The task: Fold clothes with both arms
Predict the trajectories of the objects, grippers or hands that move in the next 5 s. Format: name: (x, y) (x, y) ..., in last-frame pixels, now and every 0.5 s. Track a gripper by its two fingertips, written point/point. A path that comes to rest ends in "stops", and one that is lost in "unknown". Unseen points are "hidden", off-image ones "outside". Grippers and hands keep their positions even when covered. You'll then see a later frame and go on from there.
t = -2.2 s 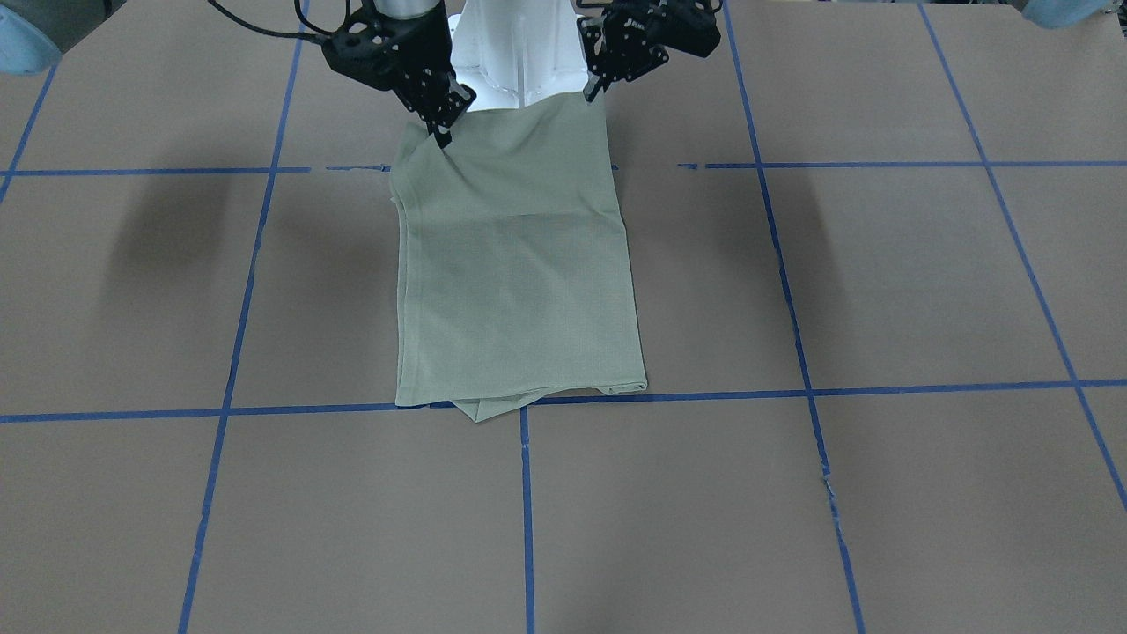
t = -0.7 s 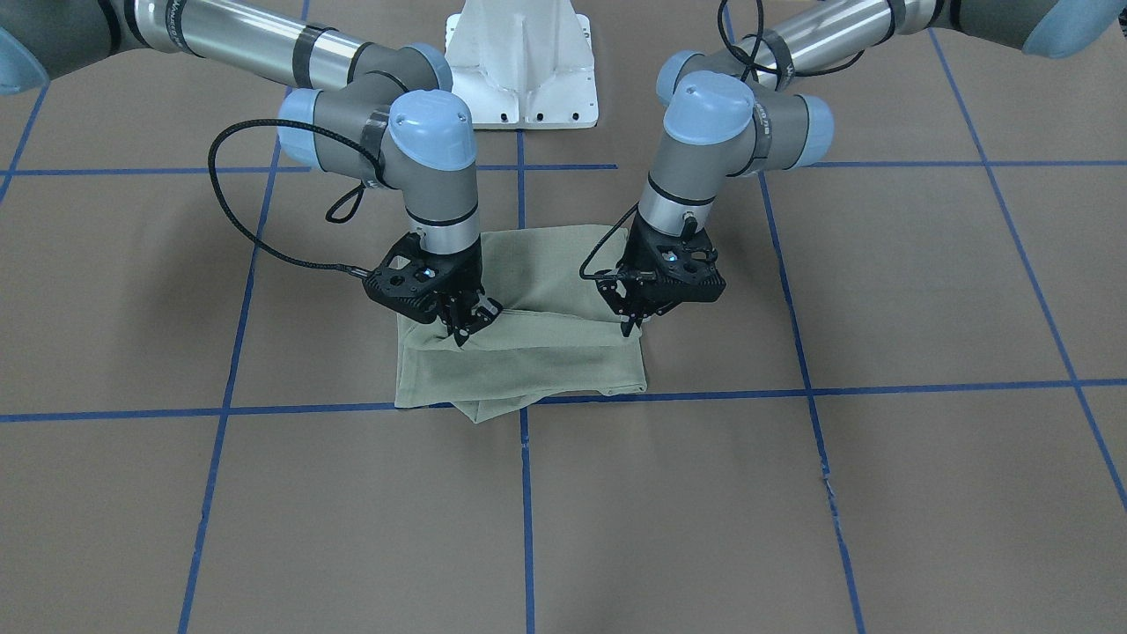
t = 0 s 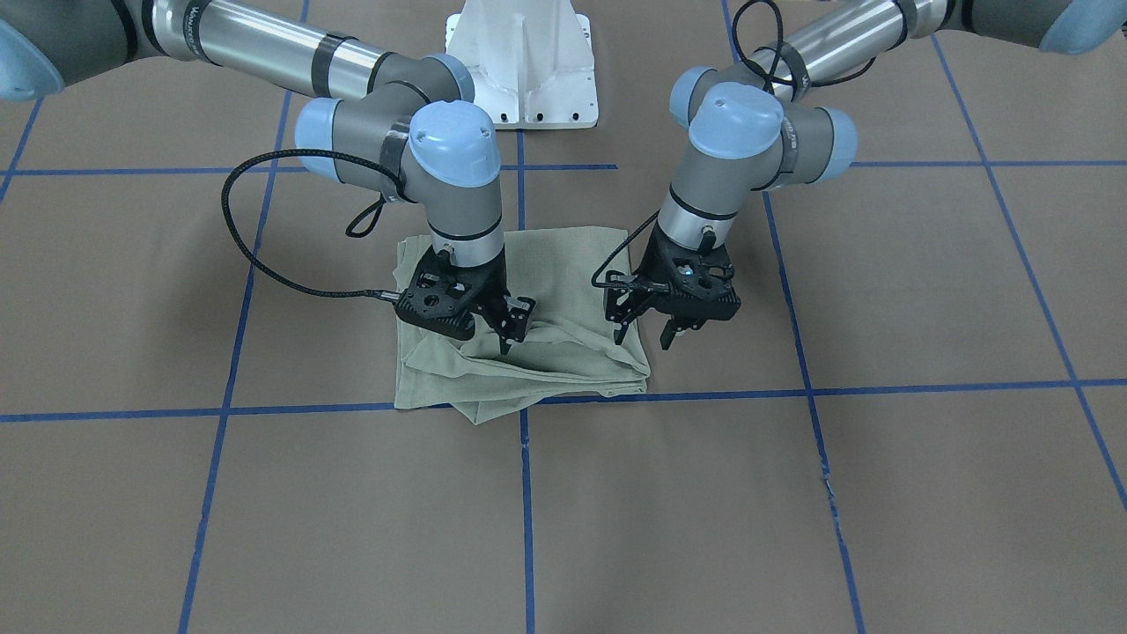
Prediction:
robot's left gripper: (658, 346)/(619, 341) (701, 350)/(637, 337) (703, 350)/(639, 337) (702, 348)/(638, 336) (701, 348)/(638, 335) (701, 348)/(637, 336) (699, 347)/(636, 335) (696, 345)/(633, 332) (691, 344)/(628, 332) (689, 345)/(628, 334) (677, 352)/(617, 348)
robot's right gripper: (499, 351)/(462, 338) (534, 309)/(473, 299) (504, 331)/(443, 326) (432, 419)/(365, 411) (439, 447)/(366, 438) (506, 396)/(446, 379) (490, 386)/(453, 373) (470, 391)/(456, 387) (445, 404)/(444, 404) (445, 415)/(426, 410) (432, 435)/(364, 427)

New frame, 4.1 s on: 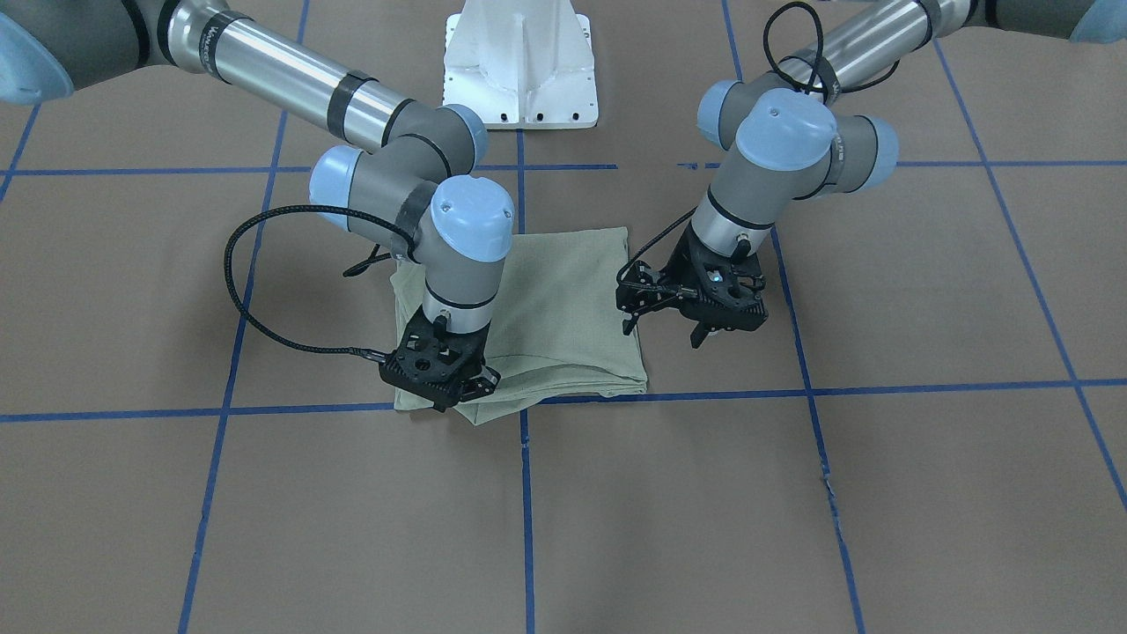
robot's left gripper: (690, 344)/(627, 331) (689, 347)/(628, 337) (668, 353)/(609, 351) (636, 348)/(577, 346) (640, 356)/(581, 354) (656, 377)/(596, 377) (716, 416)/(650, 414) (951, 432)/(867, 411) outside outside outside
robot's right gripper: (441, 406)/(441, 406) (448, 421)/(412, 412) (426, 439)/(350, 431) (415, 443)/(339, 436) (416, 443)/(340, 437) (412, 440)/(336, 434) (379, 446)/(302, 447) (97, 452)/(1, 477) outside outside outside

